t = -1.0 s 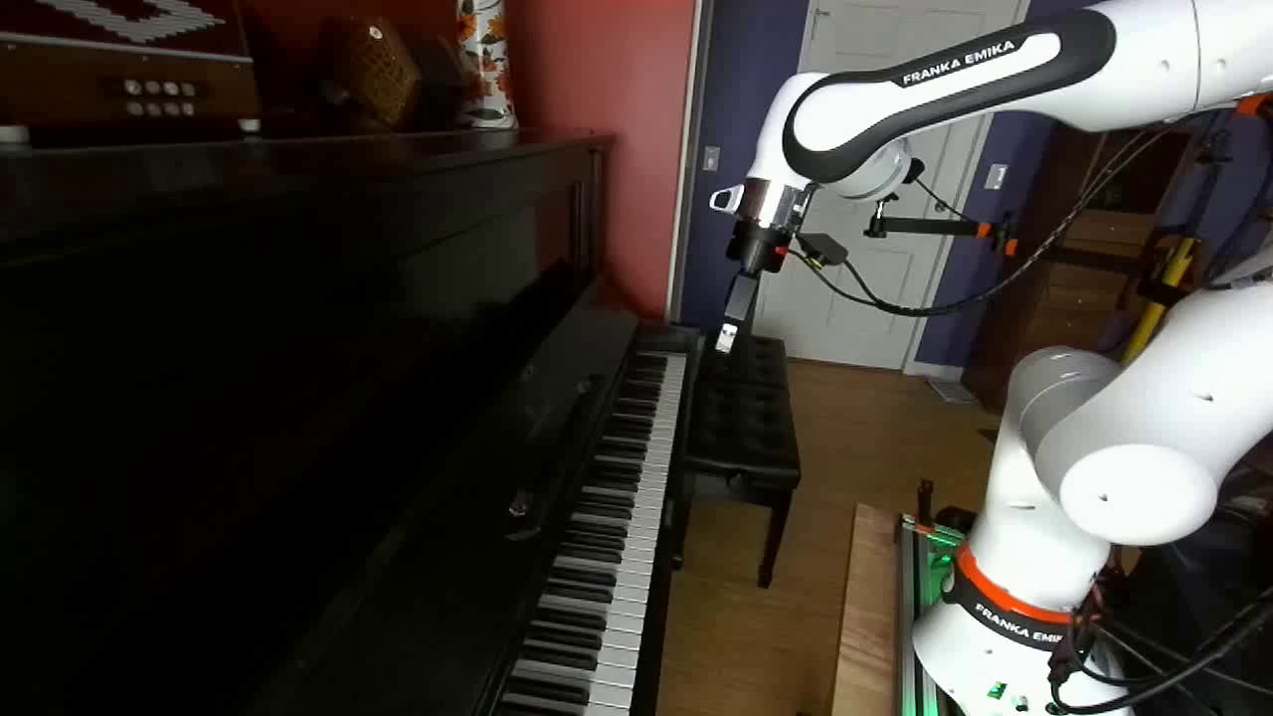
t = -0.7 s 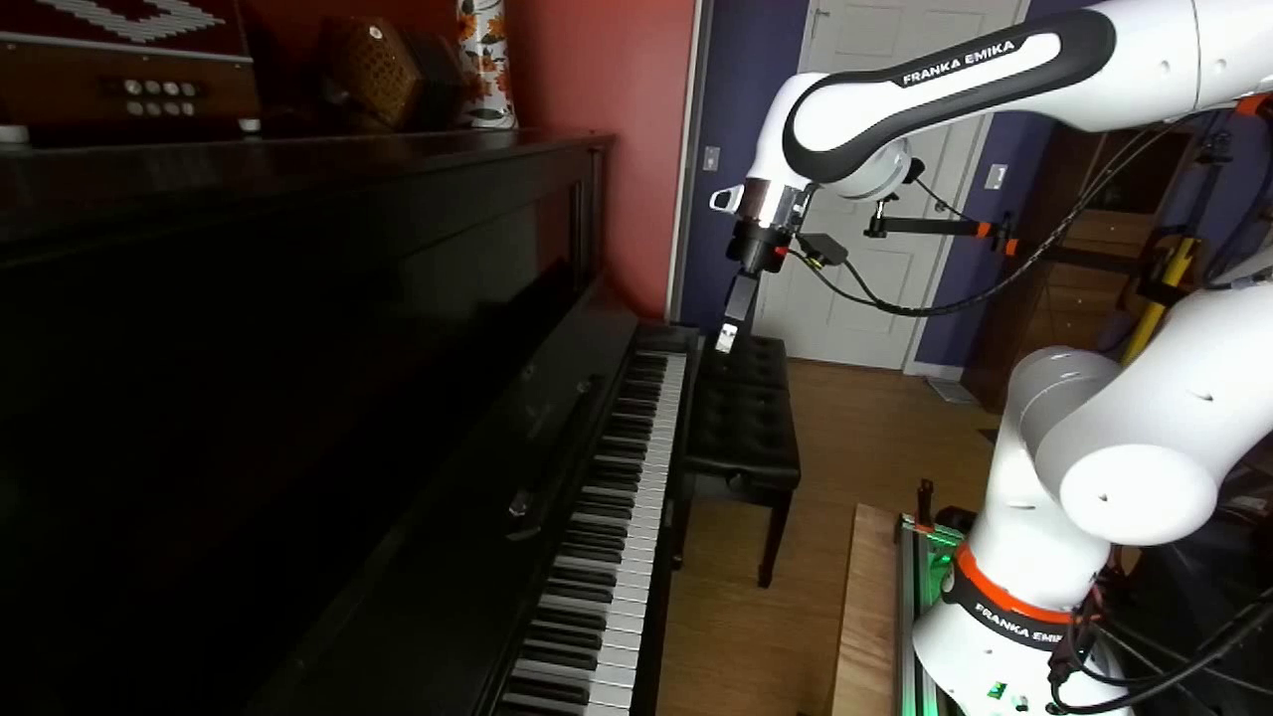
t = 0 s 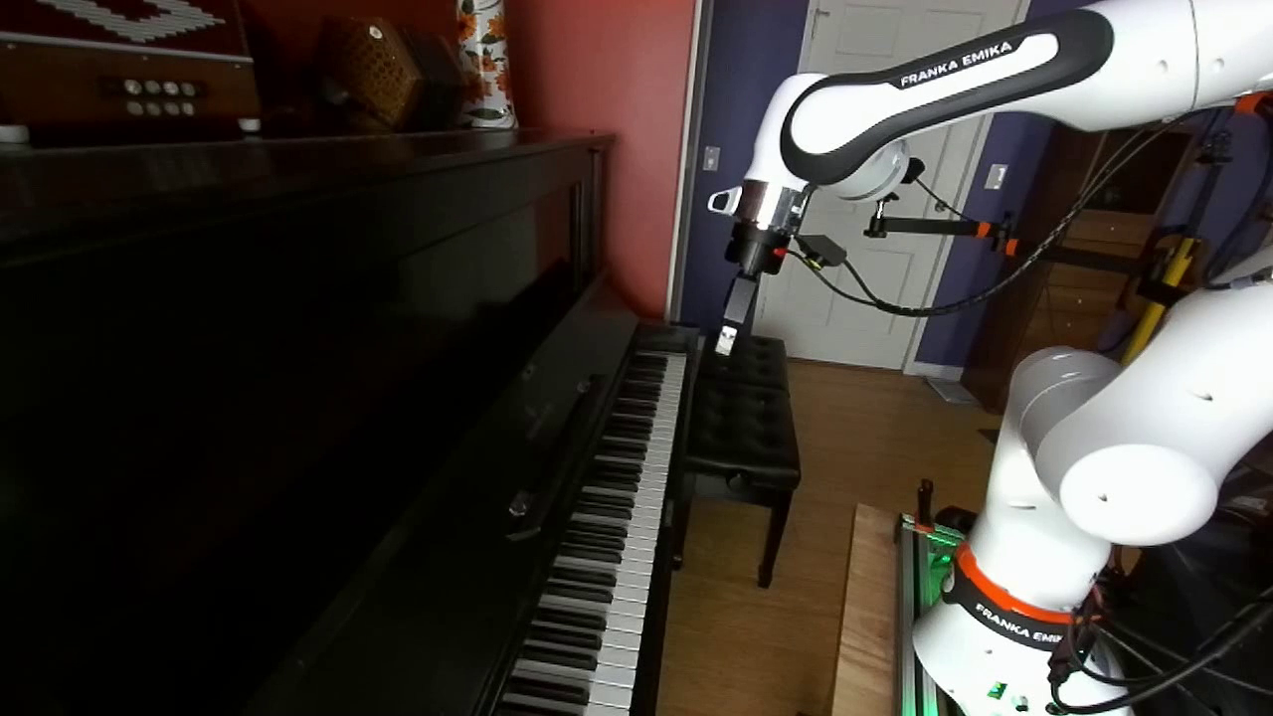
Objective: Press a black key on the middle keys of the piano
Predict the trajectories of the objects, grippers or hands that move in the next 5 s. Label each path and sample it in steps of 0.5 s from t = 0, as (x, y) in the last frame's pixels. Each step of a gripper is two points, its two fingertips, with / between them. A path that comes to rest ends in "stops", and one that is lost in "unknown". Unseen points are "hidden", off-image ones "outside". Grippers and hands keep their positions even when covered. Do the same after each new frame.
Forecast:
gripper: (726, 342)/(722, 354) (700, 377)/(690, 394) (662, 391)/(649, 412) (652, 405)/(639, 426) (652, 403)/(638, 424) (646, 421)/(633, 444) (644, 449)/(632, 475) (642, 458)/(628, 486) (639, 461)/(626, 487) (635, 477)/(630, 486) (629, 481)/(629, 481)

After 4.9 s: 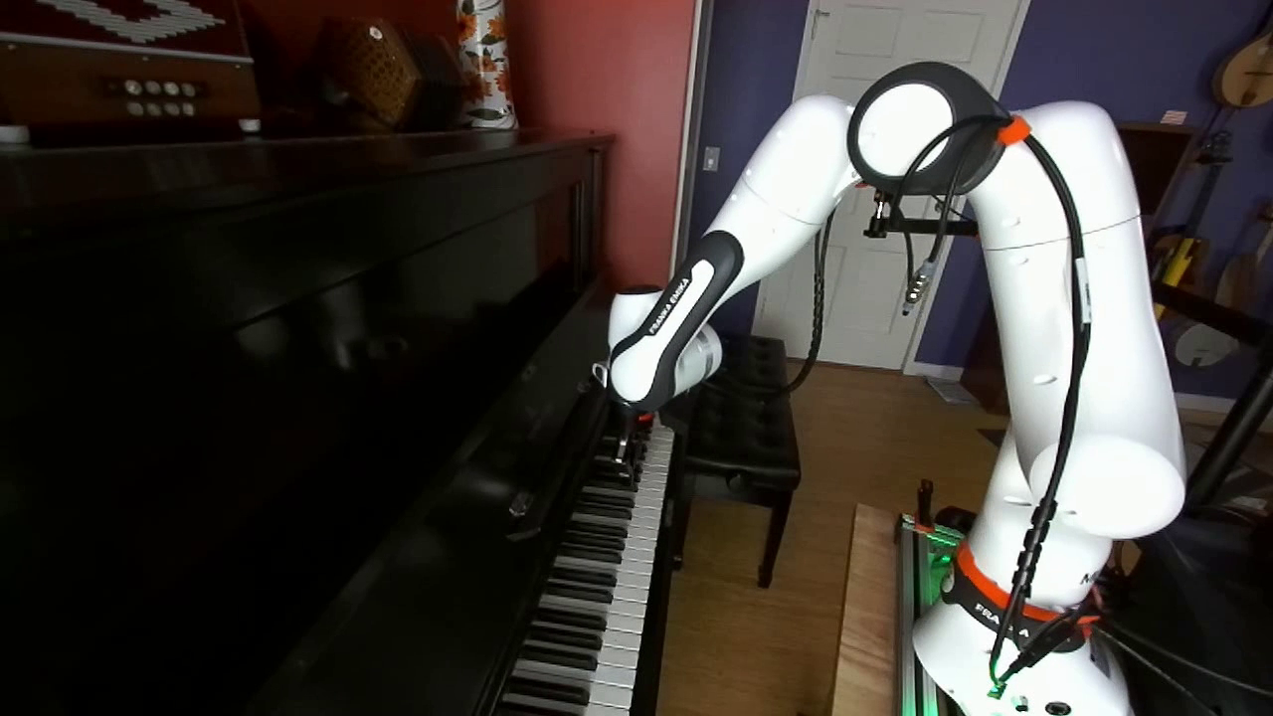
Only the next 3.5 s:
gripper: (630, 481)/(630, 481) (628, 482)/(628, 482) (628, 484)/(628, 485) (628, 485)/(627, 485) (626, 482)/(626, 483) (617, 454)/(613, 465) (622, 415)/(612, 442) (641, 392)/(631, 420)

